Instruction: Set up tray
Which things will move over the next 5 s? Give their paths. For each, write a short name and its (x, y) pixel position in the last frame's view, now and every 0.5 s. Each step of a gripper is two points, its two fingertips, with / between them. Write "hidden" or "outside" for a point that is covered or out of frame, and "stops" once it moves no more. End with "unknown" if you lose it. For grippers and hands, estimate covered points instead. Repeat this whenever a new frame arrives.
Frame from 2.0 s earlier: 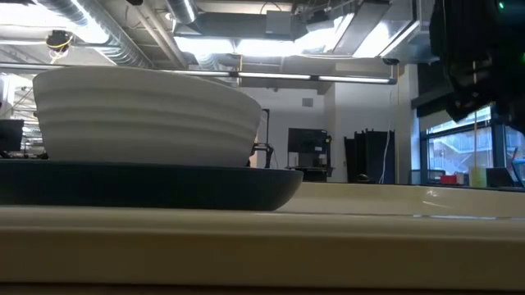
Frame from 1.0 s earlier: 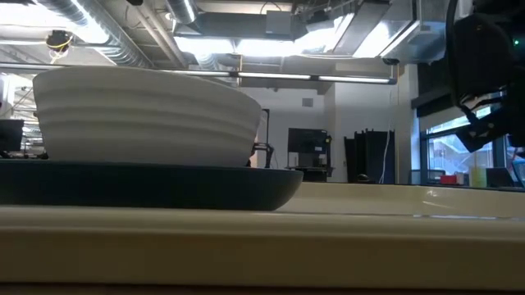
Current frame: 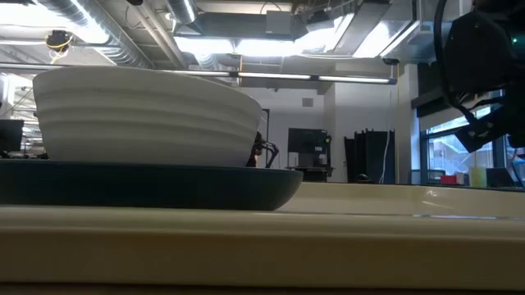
robot's right gripper: outside outside outside outside (366, 130)/(366, 130) (346, 178)/(346, 178) (341, 182)/(341, 182) (342, 183)/(340, 181) (343, 184)/(339, 180) (362, 138)/(360, 134) (447, 114)/(454, 111)

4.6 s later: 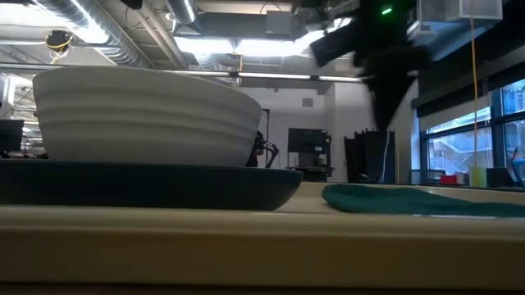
metal spoon: hidden hidden hidden hidden hidden hidden hidden (447, 152) (459, 157) (465, 185) (459, 197)
robot's right gripper: (384, 129)/(382, 124) (458, 123)/(468, 120) (456, 180)/(467, 179) (451, 200)/(462, 200) (460, 209)/(465, 208) (465, 191)/(466, 191) (391, 105)/(391, 106) (411, 153)/(412, 154) (437, 163)/(439, 163) (449, 189)/(452, 189) (445, 201)/(452, 202)

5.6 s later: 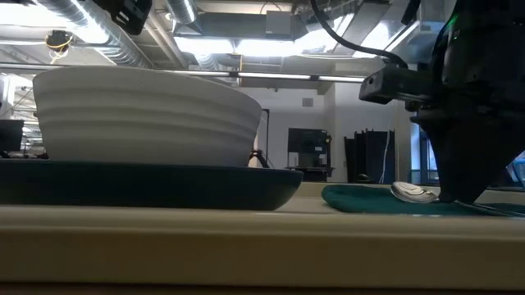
robot's left gripper: outside outside outside outside outside outside outside outside (4, 58)/outside outside outside
robot's right gripper: (444, 200)/(456, 202) (431, 83)/(438, 84) (398, 73)/(399, 73) (335, 90)/(335, 90) (330, 87)/(330, 87) (326, 85)/(326, 85) (326, 84)/(326, 84) (327, 87)/(327, 88) (334, 99)/(334, 99) stops

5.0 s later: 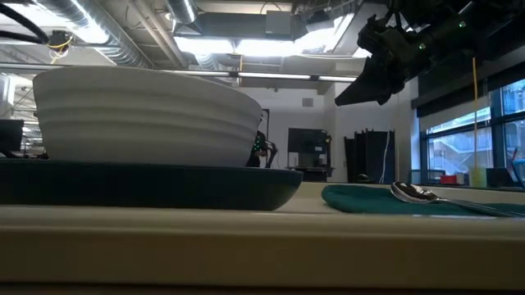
metal fork: hidden hidden hidden hidden hidden hidden hidden hidden (340, 103) (375, 107) (398, 121)
robot's left gripper: outside outside outside outside outside outside outside (292, 57)/(291, 57) (324, 136)/(322, 137) (361, 132)/(359, 133) (375, 146)/(374, 147)
robot's right gripper: (334, 99)/(334, 99) (334, 99)/(334, 99) (334, 99)/(334, 99) (334, 99)/(334, 99) (334, 100)/(334, 100) (334, 99)/(334, 99) (337, 105)/(337, 105) (353, 120)/(353, 120) (356, 117)/(356, 117) stops

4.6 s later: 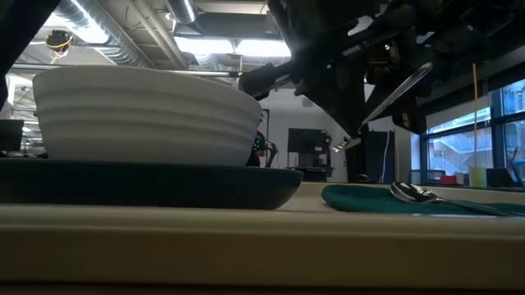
metal fork: (382, 108) (402, 125) (404, 136) (406, 126) (413, 127) (409, 169) (407, 171) (404, 172) (403, 173) (395, 187) (386, 201)
white ribbed bowl: (148, 120) (148, 120) (163, 115) (155, 116) (143, 119) (137, 118) stops
robot's left gripper: (361, 132)/(359, 133) (372, 153)/(371, 154) (375, 160)/(374, 160) (363, 149)/(361, 150) (385, 141)/(383, 142) (388, 178)/(386, 179) (378, 181)/(376, 182) (374, 183)/(372, 184) (372, 185)/(370, 186) (377, 184)/(368, 188) (378, 194)/(371, 197)

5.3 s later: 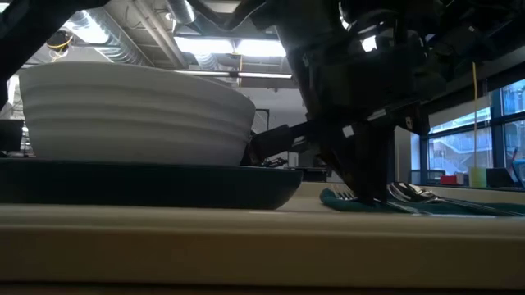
robot's left gripper: (378, 203)/(372, 206) (391, 202)/(386, 204) (393, 202)/(389, 204) (390, 203)/(384, 205) (392, 199)/(380, 205) (384, 150)/(366, 158) (294, 52)/(291, 49) (257, 70)/(258, 68) (261, 80)/(261, 80) (231, 72)/(231, 72) (212, 89)/(212, 89)
robot's right gripper: (360, 122)/(360, 123) (361, 123)/(361, 123) (361, 123)/(361, 123) (361, 123)/(361, 124) (361, 123)/(361, 124) (361, 124)/(362, 124) (365, 127)/(365, 127) (338, 109)/(338, 109) (344, 120)/(344, 120) (335, 100)/(333, 103) (323, 87)/(323, 95)

